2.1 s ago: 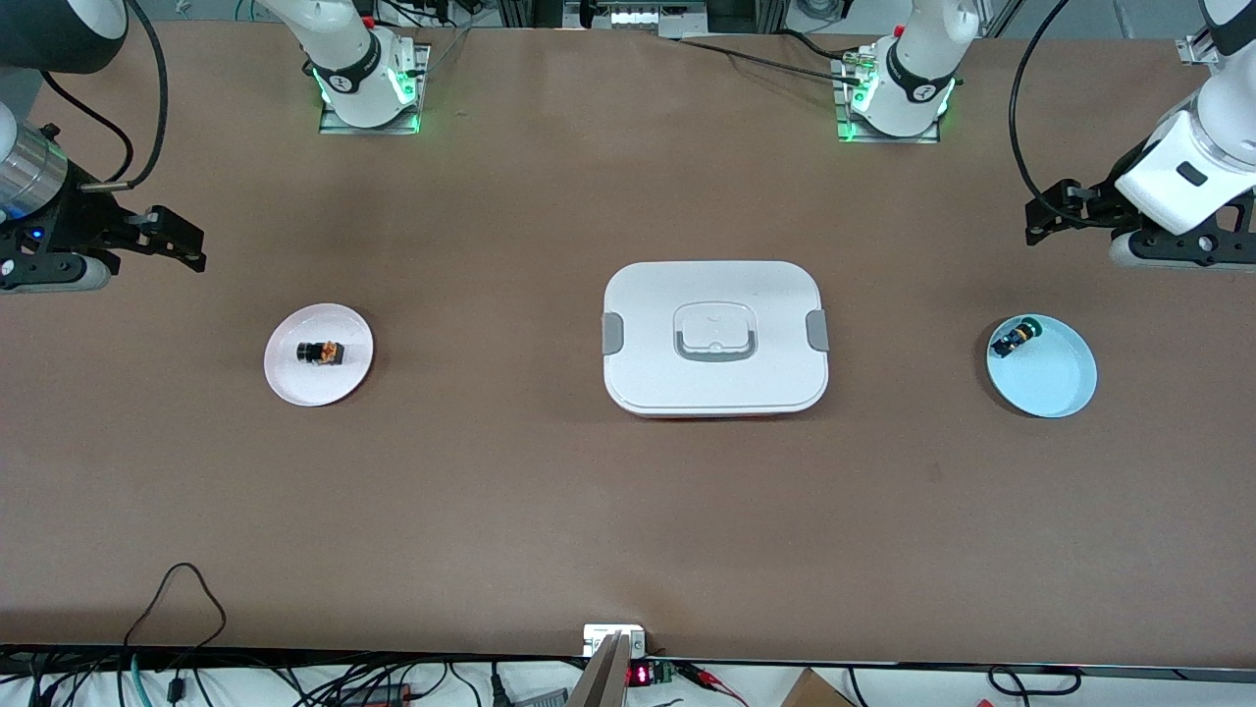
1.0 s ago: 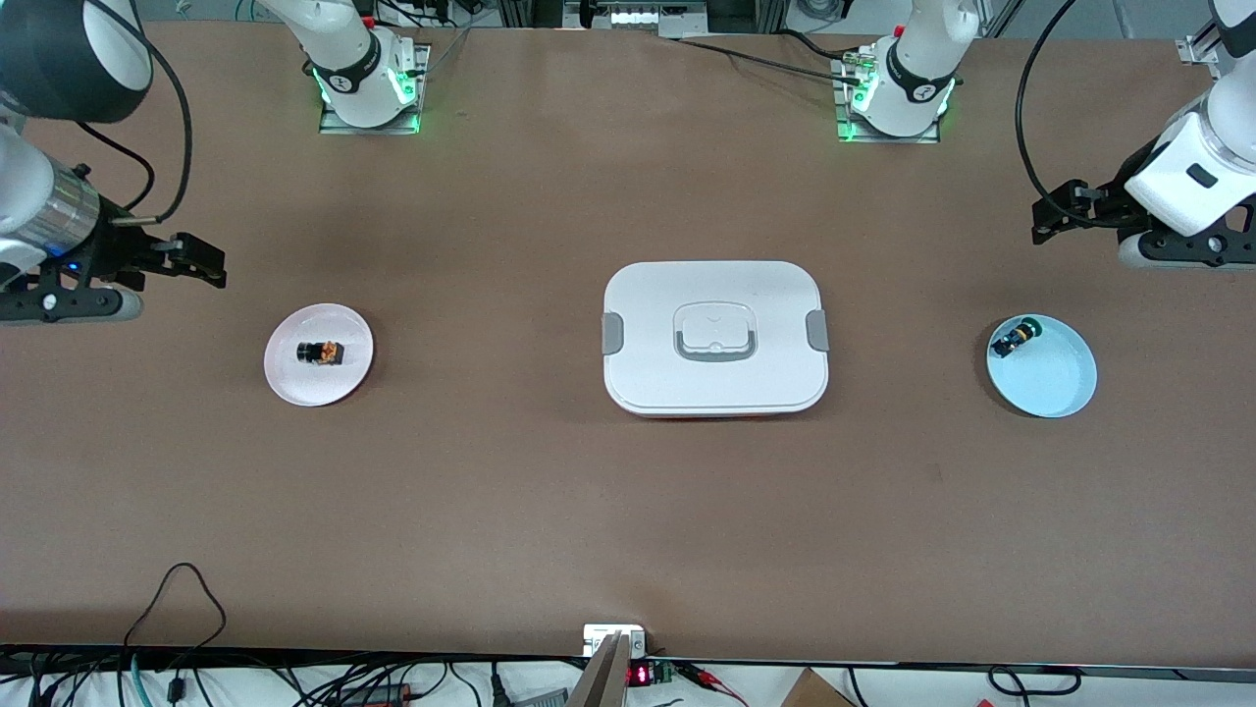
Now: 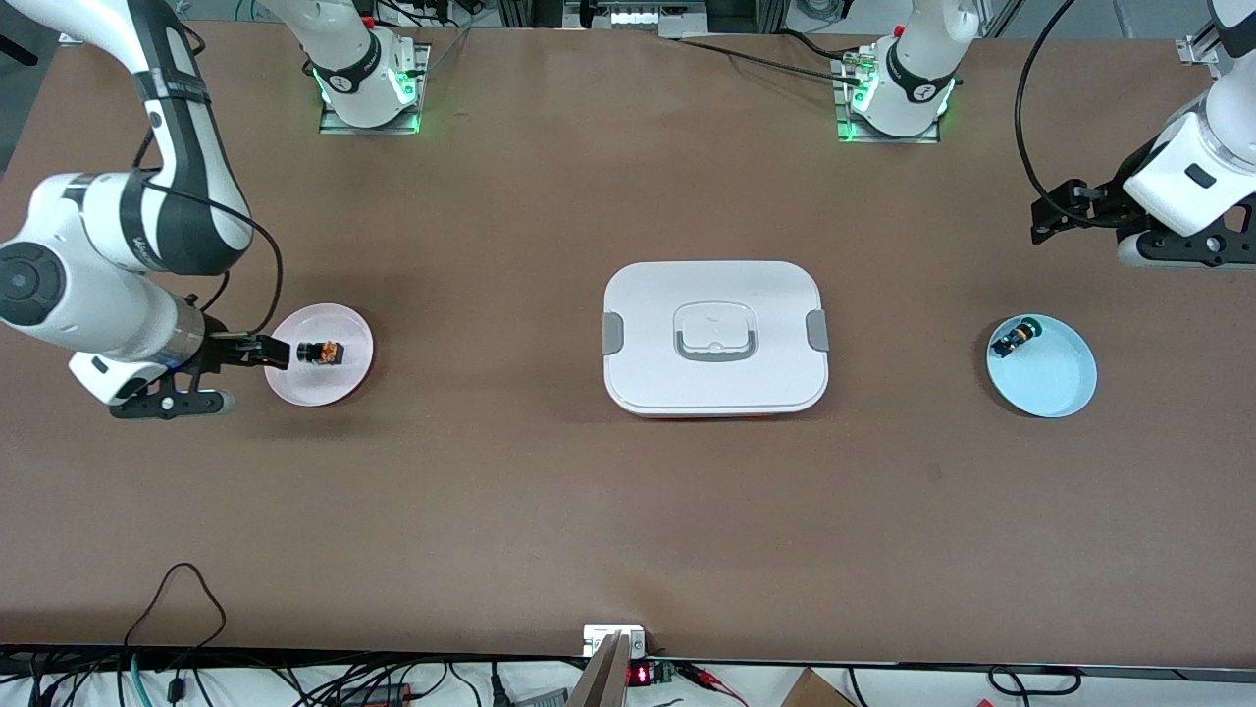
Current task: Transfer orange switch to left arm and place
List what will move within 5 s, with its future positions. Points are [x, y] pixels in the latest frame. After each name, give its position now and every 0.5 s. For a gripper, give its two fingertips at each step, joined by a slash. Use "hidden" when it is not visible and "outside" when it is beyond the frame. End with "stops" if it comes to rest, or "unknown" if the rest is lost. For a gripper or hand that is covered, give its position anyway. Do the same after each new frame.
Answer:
orange and black switch: [320, 353] [320, 353] [320, 353] [320, 353] [320, 353] [320, 353] [316, 353] [311, 353] [362, 340] [448, 311] [539, 279]
robot's left gripper: [1037, 236]/[1114, 239] [1035, 235]/[1113, 238] [1035, 235]/[1113, 238] [1036, 234]/[1113, 237] [1035, 234]/[1113, 237] [1035, 234]/[1112, 237] [1035, 234]/[1112, 237] [1035, 234]/[1112, 237] [1035, 234]/[1112, 237] [1032, 234]/[1110, 237] [963, 211]/[1029, 223]
robot's right gripper: [219, 366]/[281, 363] [264, 362]/[319, 361] [282, 354]/[333, 355] [286, 346]/[335, 348] [292, 349]/[341, 350] [297, 352]/[339, 351] [294, 359]/[332, 357] [286, 365]/[326, 353] [342, 355]/[380, 329] [441, 337]/[469, 296] [540, 308]/[550, 255]

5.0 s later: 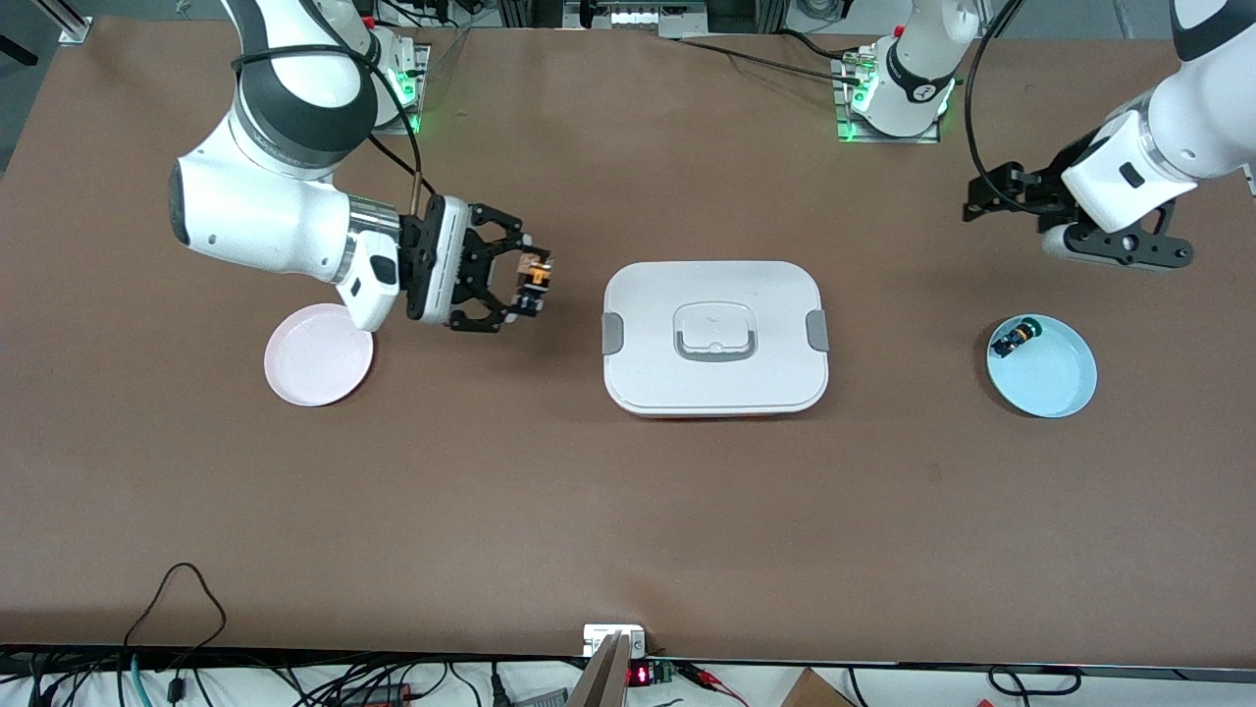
orange and black switch: [532, 283] [630, 228] [667, 211] [683, 211] [697, 211] [711, 212] [713, 214] [716, 215] [726, 218] [778, 234] [859, 258]
robot's left gripper: [970, 215]/[1038, 226] [883, 165]/[922, 189] [837, 188]/[841, 205] [755, 209]/[754, 224] [715, 209]/[715, 231] [705, 191]/[705, 209] [707, 198]/[706, 209] [709, 198]/[708, 210] [713, 201]/[712, 213] [763, 212]/[769, 227] [843, 233]/[861, 250]
robot's right gripper: [532, 310]/[543, 258] [642, 256]/[642, 197] [682, 240]/[679, 180] [707, 239]/[704, 181] [721, 241]/[720, 183] [721, 242]/[721, 184] [721, 242]/[721, 184] [720, 248]/[721, 179] [713, 258]/[716, 180] [660, 301]/[668, 222] [555, 342]/[573, 269]

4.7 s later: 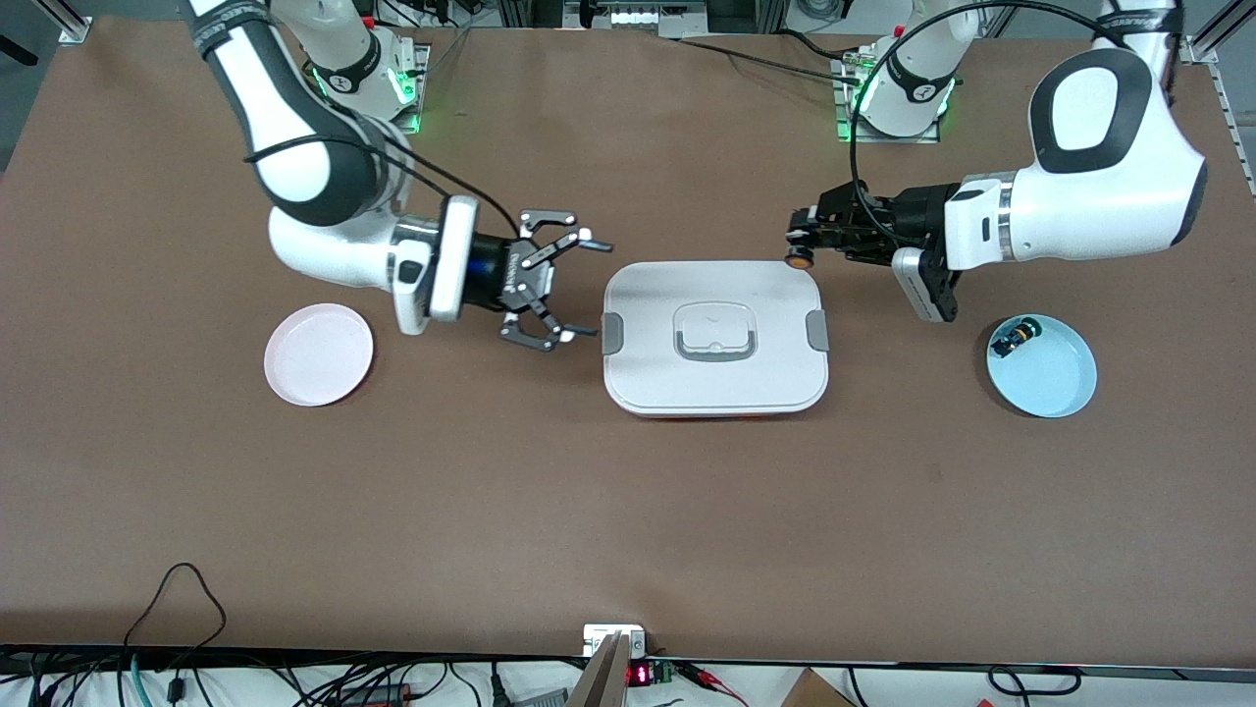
orange and black switch: [803, 242] [911, 274] hidden hidden [1046, 367] stops
robot's left gripper: [792, 221]/[803, 238] [901, 252]/[921, 271] [974, 298]/[988, 321] [1028, 331]/[1034, 355] [1052, 348]/[1056, 371] [1055, 357]/[1058, 378] [1050, 358]/[1054, 380] [1058, 346]/[1065, 395] [1073, 336]/[1078, 392] [1061, 313]/[1079, 375] [1040, 275]/[1086, 329]
robot's right gripper: [602, 327]/[615, 251] [530, 342]/[552, 277] [480, 333]/[521, 299] [346, 287]/[408, 277] [175, 277]/[251, 284] [121, 283]/[197, 290] [134, 259]/[211, 258] [118, 255]/[197, 254] [108, 256]/[188, 254] stops

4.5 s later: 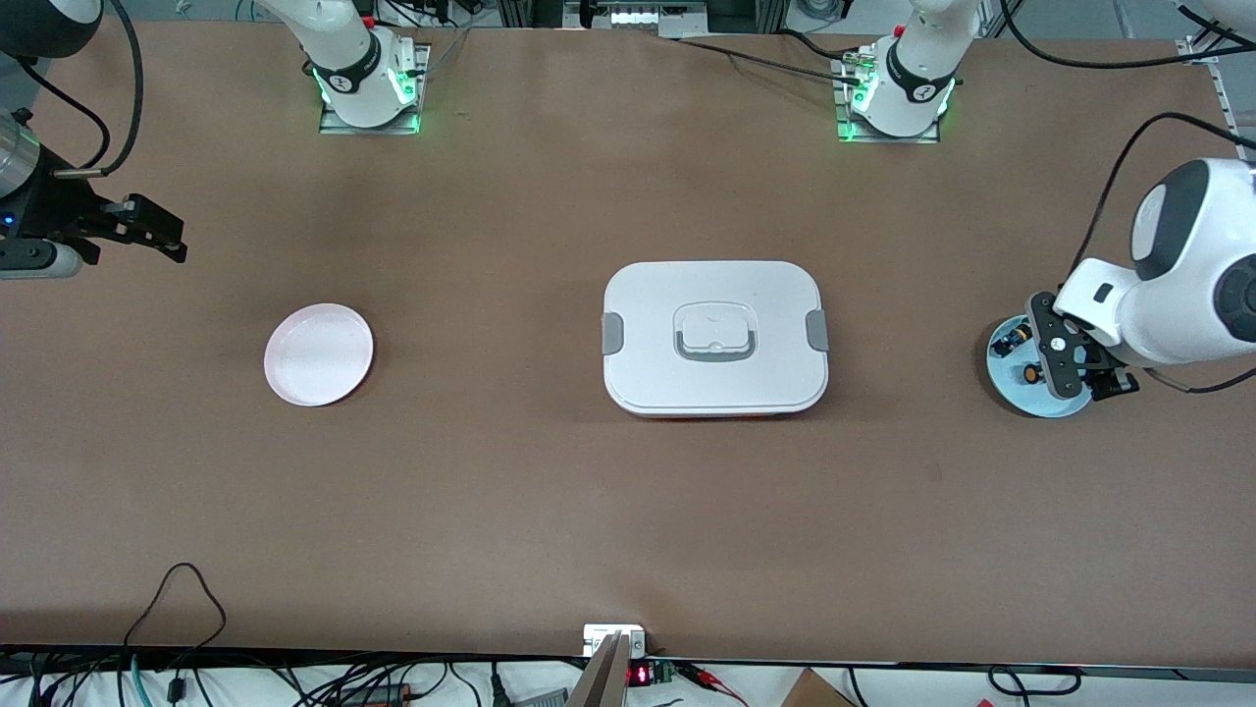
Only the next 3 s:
robot's left gripper: [1060, 311]/[1079, 373] [1039, 275]/[1086, 328] [996, 257]/[1067, 285] [1018, 266]/[1093, 269] [1018, 236]/[1093, 238] [1021, 241]/[1096, 242] [1025, 254]/[1099, 255]

